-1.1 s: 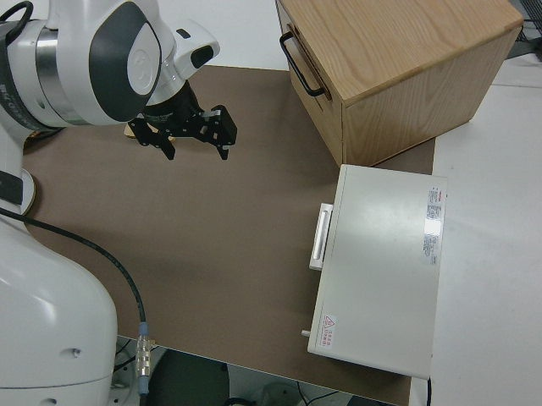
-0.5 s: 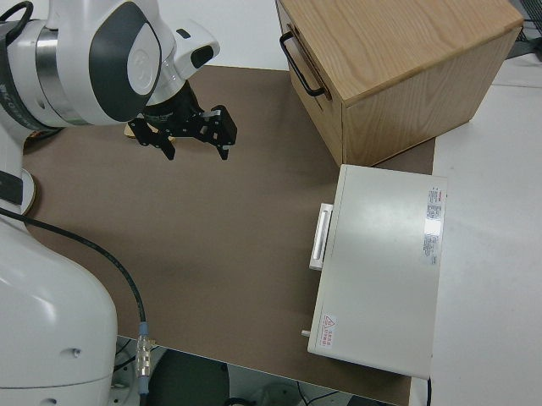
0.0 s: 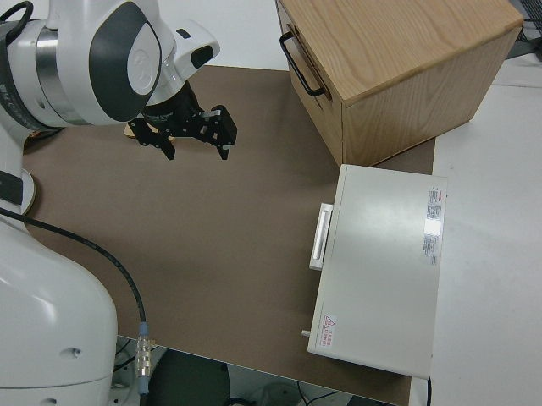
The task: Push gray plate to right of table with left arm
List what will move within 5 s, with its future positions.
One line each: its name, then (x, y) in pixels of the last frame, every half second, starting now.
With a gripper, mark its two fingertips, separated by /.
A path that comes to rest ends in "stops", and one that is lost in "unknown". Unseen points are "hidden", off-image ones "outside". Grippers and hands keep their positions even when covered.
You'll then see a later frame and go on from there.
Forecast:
gray plate: (4, 195) (4, 195) (4, 195) (4, 195) (4, 195) (5, 196) (6, 197) (7, 198) (48, 201) (98, 206) (144, 210)
left gripper: outside outside outside outside outside outside outside outside outside (75, 216)/(74, 219) (121, 225)/(120, 228)

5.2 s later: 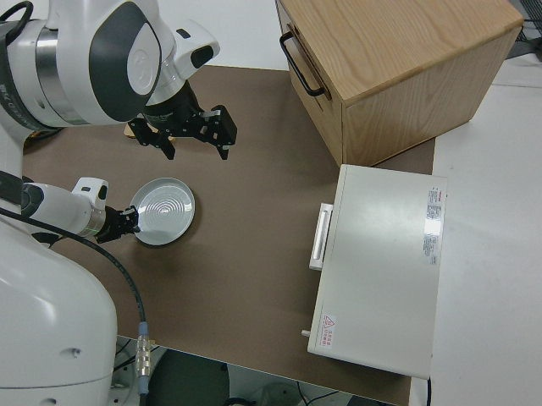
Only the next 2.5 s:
gray plate: (162, 211) (167, 211) (172, 211) stops
left gripper: (140, 228)/(138, 232) (132, 215)/(116, 222) (124, 202)/(94, 213) outside outside outside

